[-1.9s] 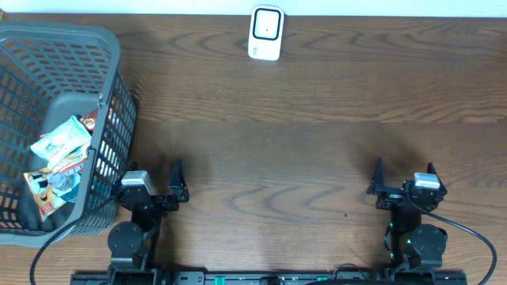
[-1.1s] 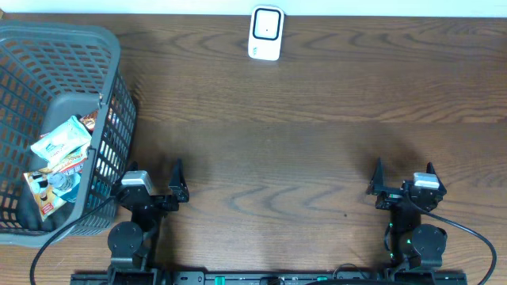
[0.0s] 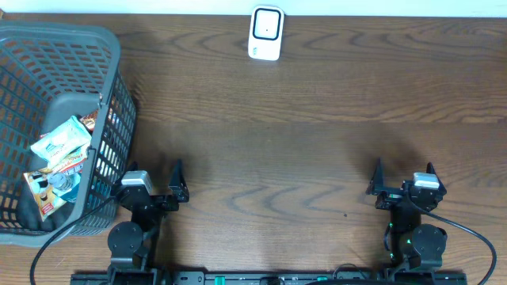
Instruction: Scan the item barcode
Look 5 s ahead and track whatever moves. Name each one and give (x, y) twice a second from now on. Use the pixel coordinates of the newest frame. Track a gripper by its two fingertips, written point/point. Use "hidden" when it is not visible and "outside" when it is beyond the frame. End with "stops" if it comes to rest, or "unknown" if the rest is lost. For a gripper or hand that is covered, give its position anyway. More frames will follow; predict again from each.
blue mouthwash bottle: (67, 186) (67, 186) hidden (67, 186) (67, 186) (67, 186) (67, 186) (67, 186) (67, 185) (41, 148) (108, 123)
robot's left gripper: (137, 164)/(177, 161) (140, 162)/(179, 161) (152, 129)/(192, 142) (108, 77)/(155, 65) (22, 177)/(22, 126) (55, 205)/(37, 165) (66, 203)/(53, 170) (73, 204)/(66, 185) (70, 198)/(67, 186) (30, 169)/(19, 153) (78, 140)/(71, 123)

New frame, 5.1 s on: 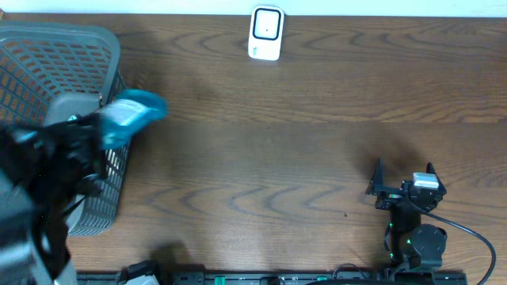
blue mouthwash bottle: (127, 119) (223, 138) (235, 138) (243, 137) (247, 135) stops
robot's left gripper: (104, 137)/(101, 120) (205, 134)/(217, 124) (218, 126)/(231, 122) (234, 119)/(246, 123) (241, 121)/(253, 125) (235, 116)/(261, 127) (228, 108)/(260, 120) (71, 88)/(122, 63) (19, 194)/(19, 149) (52, 199)/(50, 164) (72, 208)/(69, 175)

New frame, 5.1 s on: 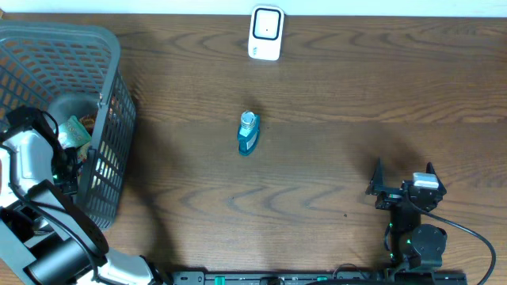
yellow snack bag: (63, 179) (63, 179) (50, 154) (105, 107) (257, 102) (305, 123) (303, 140) (301, 143) stops
robot's left gripper: (73, 207)/(69, 175) (71, 189)/(70, 187) (37, 164)/(36, 162) (48, 88)/(48, 86) (256, 92)/(257, 92) (306, 119)/(307, 119) (281, 133)/(310, 135) (292, 118)/(329, 128) (166, 90)/(220, 85) outside/(8, 97) (19, 176)/(26, 131)

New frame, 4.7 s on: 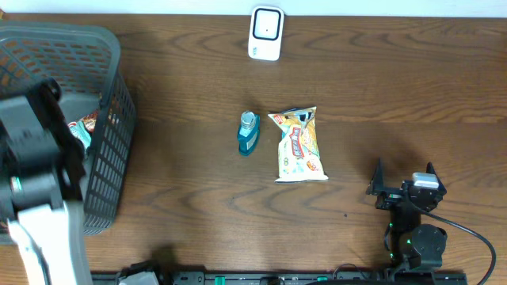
light teal wipes pack: (63, 146) (63, 146) (63, 146) (57, 138) (56, 121) (120, 121) (197, 125) (283, 133) (332, 146) (335, 154) (337, 153)
robot's left gripper: outside/(8, 109) (43, 175)/(39, 134) (69, 175)/(65, 141) (70, 159)/(70, 157) (22, 122)/(22, 119) (120, 128)/(121, 125) (199, 114)/(201, 113) (317, 116)/(320, 116) (325, 152)/(328, 152) (314, 147)/(333, 151) (282, 104)/(309, 114)

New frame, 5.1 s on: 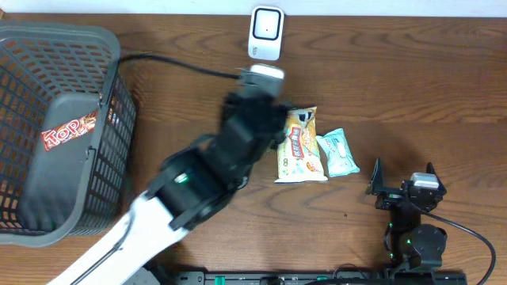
red Top candy bar: (71, 130) hidden hidden (71, 130) (71, 130) (68, 133) (64, 143) (58, 121) (51, 91) (112, 105) (191, 128)
robot's left gripper: (254, 92)/(284, 98) (29, 108)/(63, 78) (28, 146)/(43, 105) (61, 153)/(68, 116) (65, 147)/(71, 112) (73, 133)/(73, 132) (79, 153)/(80, 152) (42, 131)/(43, 129) (13, 101)/(14, 100) (152, 83)/(153, 82) (184, 121)/(186, 121)

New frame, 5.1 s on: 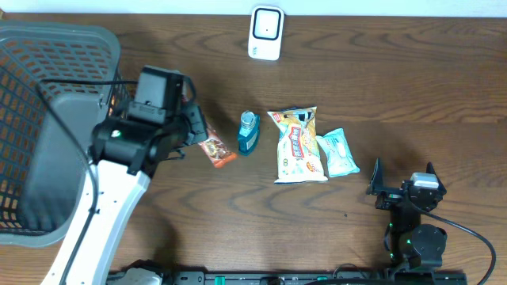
red Top candy bar: (207, 133) (221, 146) stops
small orange packet: (112, 109) (112, 109) (112, 109) (112, 109) (112, 109) (112, 109) (112, 109) (112, 109) (105, 101) (98, 93) (93, 87)
robot's left gripper: (192, 124)/(193, 124) (210, 142)/(211, 141) (208, 141)/(209, 141) (210, 132)/(211, 131) (187, 124)/(211, 112) (61, 84)/(101, 51) (33, 117)/(59, 82) (81, 117)/(107, 96) (87, 103)/(118, 93) (102, 102)/(105, 102) (61, 75)/(64, 74)

